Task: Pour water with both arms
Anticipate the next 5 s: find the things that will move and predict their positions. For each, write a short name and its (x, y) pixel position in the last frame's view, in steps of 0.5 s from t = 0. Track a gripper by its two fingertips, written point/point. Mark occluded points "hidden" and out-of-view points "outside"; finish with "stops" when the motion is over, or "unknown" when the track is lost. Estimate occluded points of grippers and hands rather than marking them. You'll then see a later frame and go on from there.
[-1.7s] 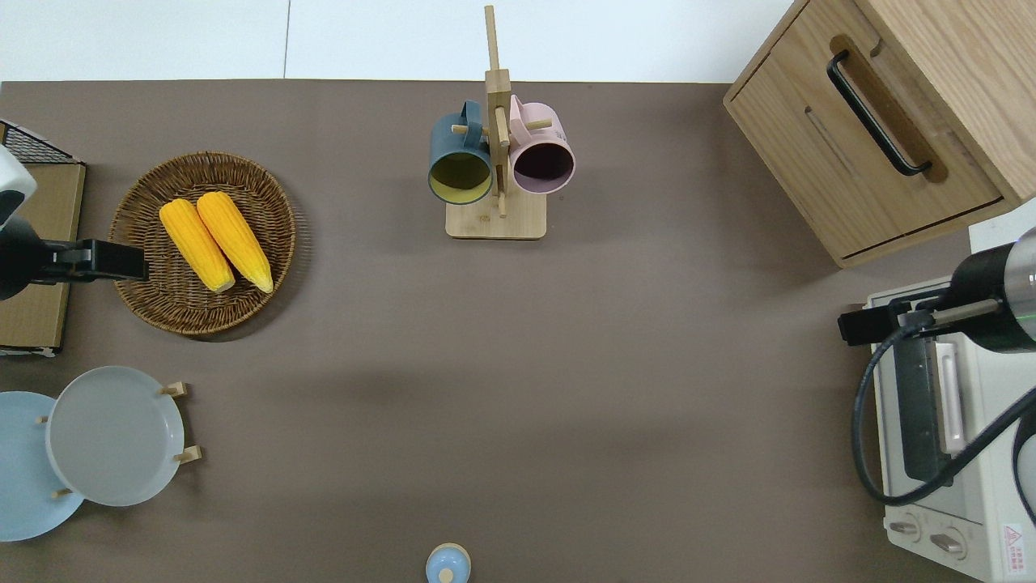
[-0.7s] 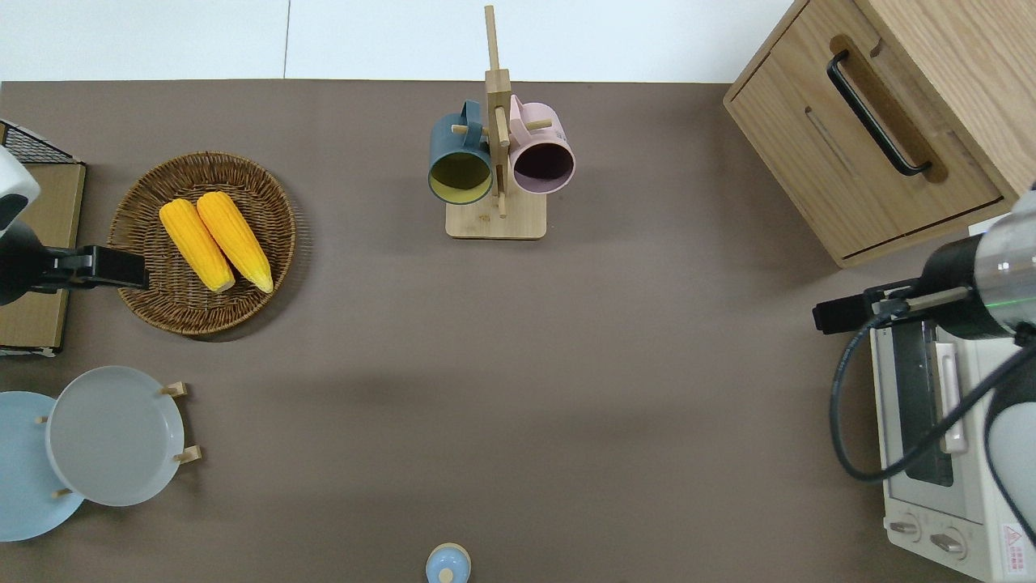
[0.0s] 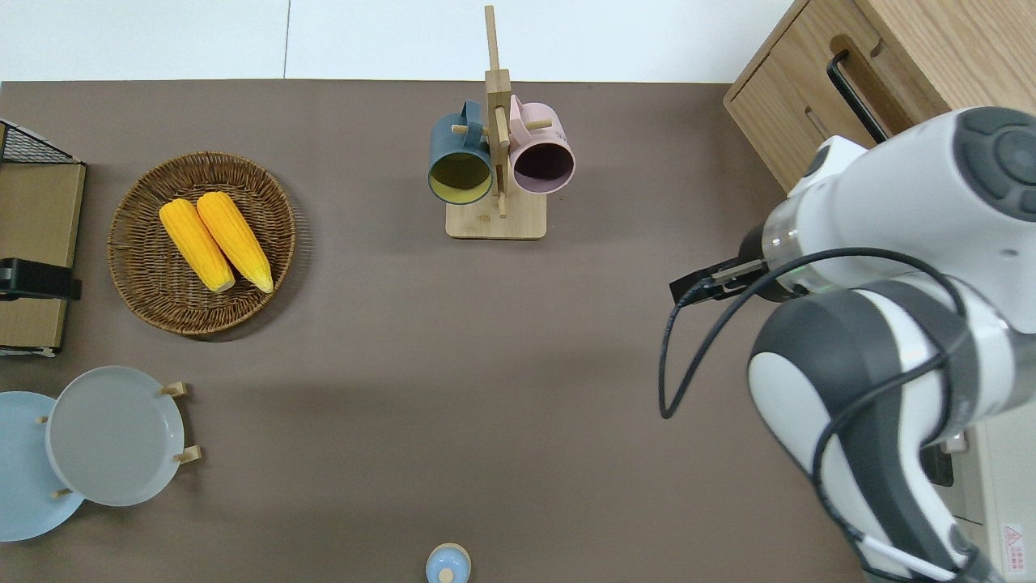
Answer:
pink mug: (541, 147) (541, 147) (541, 147) (541, 147) (541, 147) (541, 145) (543, 144) (545, 144) (554, 140) (566, 135) (578, 130)
right gripper: (672, 287)/(677, 296) (619, 262)/(627, 273) (567, 238)/(578, 249) (542, 208)/(560, 221) (544, 181)/(566, 196) (548, 166)/(569, 182) (552, 162)/(566, 178) (555, 162)/(565, 177) (565, 159)/(574, 174) (580, 154)/(587, 170) (592, 150)/(599, 166)

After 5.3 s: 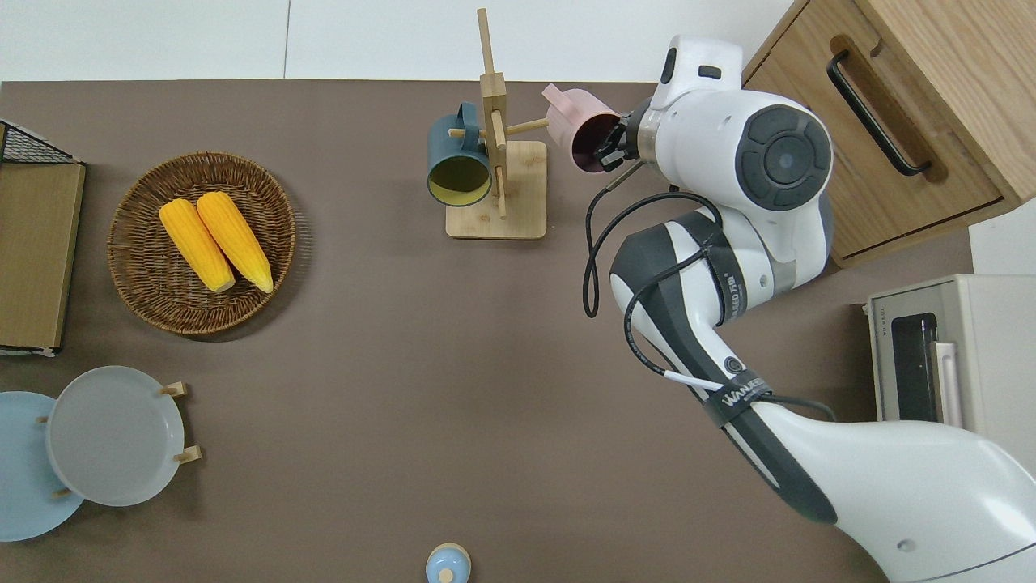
pink mug: (584, 128) (639, 118) (652, 167) (599, 249) (539, 329) (434, 384) (372, 406) (359, 414) stops
white and clear water bottle: hidden hidden hidden hidden hidden hidden hidden hidden (12, 306) (31, 318) (76, 340)
left gripper: outside outside outside outside outside outside outside outside outside (52, 289)/(47, 309) (115, 335)/(107, 350)
right gripper: (599, 147)/(605, 164) (656, 137)/(663, 153) (669, 177)/(675, 191) (604, 247)/(607, 247) (533, 317)/(533, 304) (426, 374)/(428, 361) (363, 397)/(363, 384) (347, 406)/(345, 392) (352, 391)/(349, 371) (389, 344)/(396, 321) (496, 294)/(505, 269)

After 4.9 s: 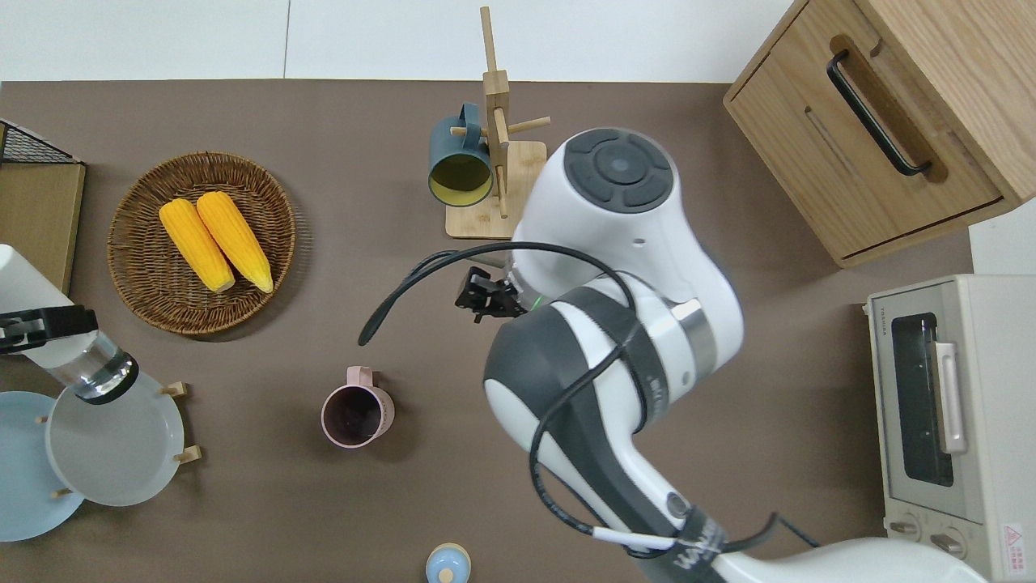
white and clear water bottle: (57, 327) (131, 377) (187, 411) (242, 444) (296, 476) (302, 485) (315, 490) (325, 492) stops
left gripper: (94, 319)/(87, 335) (174, 380)/(162, 391) (229, 417)/(205, 428) (282, 453)/(247, 463) (335, 489)/(288, 499) (342, 496)/(292, 505) (355, 498)/(300, 503) (364, 493)/(305, 495) (368, 485)/(305, 485) (369, 477)/(303, 475) (368, 475)/(302, 472)
right gripper: (463, 304)/(473, 280) (586, 266)/(594, 239) (664, 267)/(669, 243) (739, 270)/(741, 250) (814, 274)/(813, 258) (828, 275)/(826, 260) (854, 266)/(853, 251) (865, 259)/(865, 243) stops

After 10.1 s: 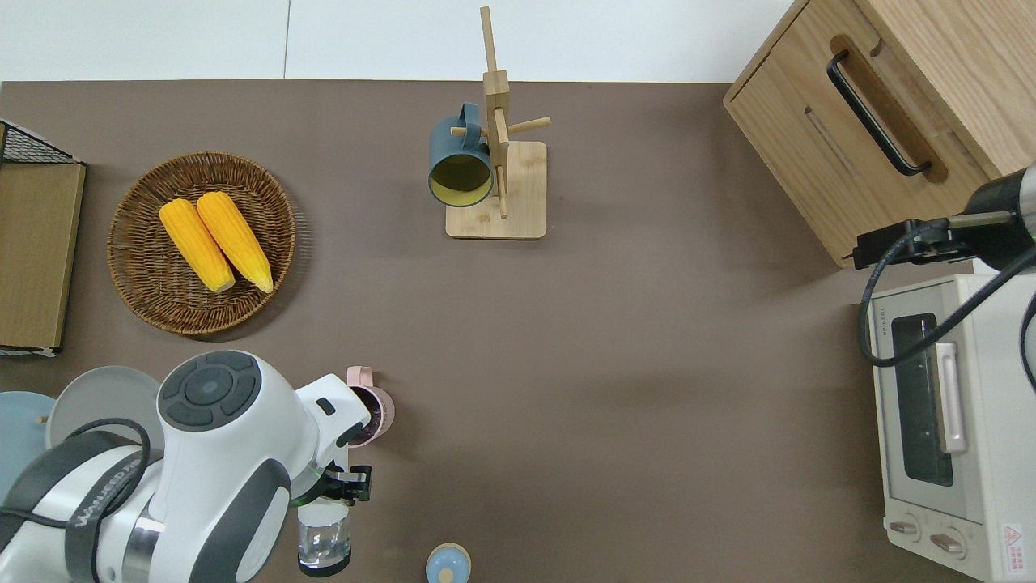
white and clear water bottle: (325, 504) (334, 495) (321, 478) (314, 473) (231, 411) (132, 338) (57, 284) (18, 256) hidden hidden hidden
left gripper: (366, 484)/(301, 487) (379, 480)/(313, 486) (369, 463)/(303, 475) (365, 459)/(298, 471) (270, 394)/(225, 416) (174, 326)/(144, 349) (85, 263)/(66, 289) outside outside outside outside

